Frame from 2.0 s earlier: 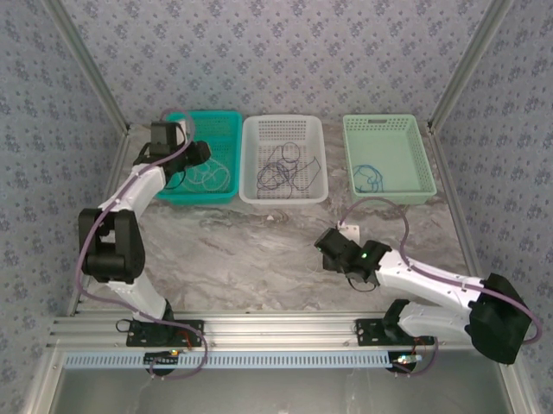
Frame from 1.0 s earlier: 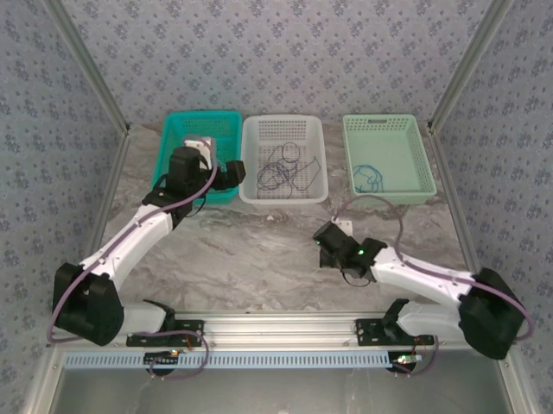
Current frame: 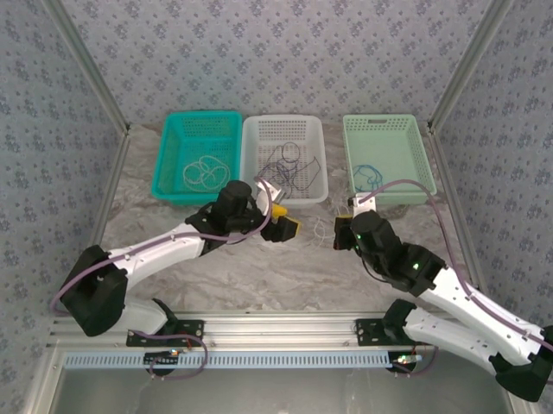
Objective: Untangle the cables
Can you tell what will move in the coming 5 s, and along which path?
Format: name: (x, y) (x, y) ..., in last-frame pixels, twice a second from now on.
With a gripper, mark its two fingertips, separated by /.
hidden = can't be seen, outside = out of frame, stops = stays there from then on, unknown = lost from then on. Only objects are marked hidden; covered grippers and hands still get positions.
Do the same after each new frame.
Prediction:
white cable: (328, 227) (329, 225) (327, 223) (320, 221) (313, 218) (307, 215) (303, 213) (302, 215) (302, 214) stops
robot's left gripper: (287, 213)/(300, 225) (308, 241)/(318, 256) (319, 240)/(328, 251) (315, 230)/(315, 230) (310, 223)/(310, 223) (305, 211)/(305, 211) (305, 209)/(305, 209) (304, 203)/(304, 203) (307, 207)/(307, 207) (310, 210)/(310, 210) (313, 211)/(313, 211)
robot's right gripper: (339, 218)/(339, 218) (346, 214)/(347, 214) (346, 213)/(347, 213) (360, 224)/(360, 224) (356, 235)/(357, 235) (340, 245)/(346, 244) (334, 239)/(357, 235) (319, 231)/(340, 223) (317, 223)/(342, 210) (303, 219)/(326, 204) (297, 212)/(317, 199)

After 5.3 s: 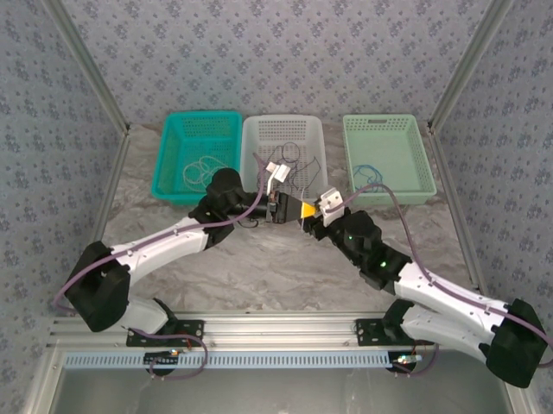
white cable: (306, 209) (314, 204) (316, 204) (317, 204) (309, 208) (285, 218) (274, 220) (279, 216) stops
robot's left gripper: (314, 211)/(314, 211) (314, 211)/(314, 211) (309, 207)/(309, 207) (299, 201)/(299, 201) (296, 218)/(296, 218) (268, 219)/(268, 219) (272, 228)/(272, 228) (282, 227)/(282, 227) (286, 227)/(286, 227) (288, 226)/(288, 226) (284, 222)/(284, 222)
robot's right gripper: (300, 205)/(318, 193) (327, 195)/(343, 191) (346, 211)/(354, 210) (355, 218)/(362, 218) (337, 213)/(342, 214) (326, 226)/(329, 228) (319, 225)/(332, 228) (310, 244)/(329, 242) (297, 247)/(317, 239) (289, 245)/(307, 236) (294, 239)/(295, 239)

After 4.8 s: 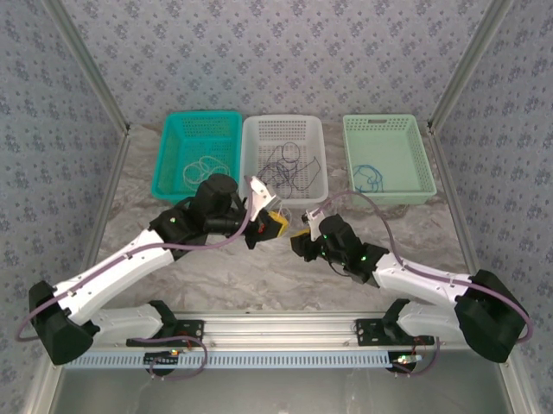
white cable: (283, 214) (281, 216) (280, 220) (280, 223) (281, 223) (280, 221) (279, 221) (282, 228) (286, 230) (291, 223) (292, 213)
robot's left gripper: (286, 225)/(286, 225) (279, 223)/(279, 223) (277, 233)/(277, 233) (278, 231)/(278, 231) (280, 228)/(280, 228) (282, 227)/(282, 227) (272, 219)/(272, 219) (268, 229)/(268, 229) (254, 217)/(254, 217) (239, 210)/(239, 210) (214, 180)/(214, 180)
robot's right gripper: (291, 238)/(297, 235) (296, 238)/(296, 237) (307, 230)/(307, 230) (295, 255)/(309, 246) (290, 250)/(306, 240) (281, 241)/(295, 232) (285, 236)/(286, 235) (286, 235)/(286, 235) (296, 237)/(297, 237) (298, 238)/(298, 238) (305, 236)/(305, 236)

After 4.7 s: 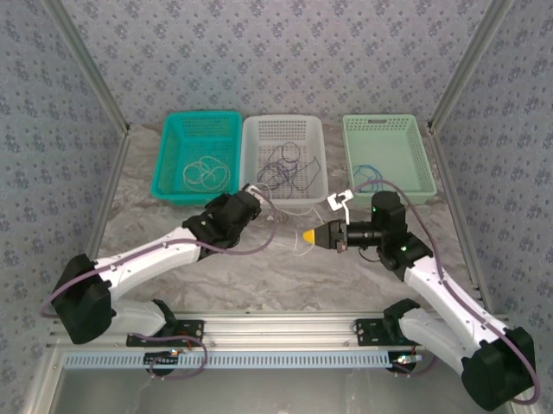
white cable: (293, 221) (291, 208) (245, 181) (215, 161) (203, 155) (204, 158) (205, 161) (206, 160) (205, 160) (204, 158) (203, 155)
coiled white cable: (206, 174) (206, 174) (206, 174) (206, 174) (209, 174) (212, 175) (215, 175) (216, 175) (218, 174) (217, 171) (216, 169)
teal basket: (198, 157) (198, 157) (198, 157) (198, 157) (201, 157) (206, 158) (210, 158) (210, 158) (211, 157) (210, 154) (210, 152)
white basket: (283, 160) (283, 160) (283, 160) (283, 160) (287, 160) (292, 160) (296, 160) stops
robot's left gripper: (229, 199)/(229, 199) (200, 164)/(200, 164) (178, 143)/(178, 143) (170, 117)/(170, 117) (178, 117)/(178, 117) (190, 123)/(190, 123) (180, 141)/(195, 141) (163, 132)/(192, 128) (159, 178)/(190, 173) (161, 192)/(192, 191) (158, 186)/(187, 184)
robot's right gripper: (304, 236)/(304, 236) (302, 238)/(302, 237) (252, 209)/(252, 209) (222, 189)/(222, 189) (217, 172)/(217, 172) (216, 171)/(218, 171) (204, 176)/(227, 174) (196, 157)/(221, 152) (344, 192)/(376, 188) (371, 204)/(400, 206) (368, 199)/(397, 200)

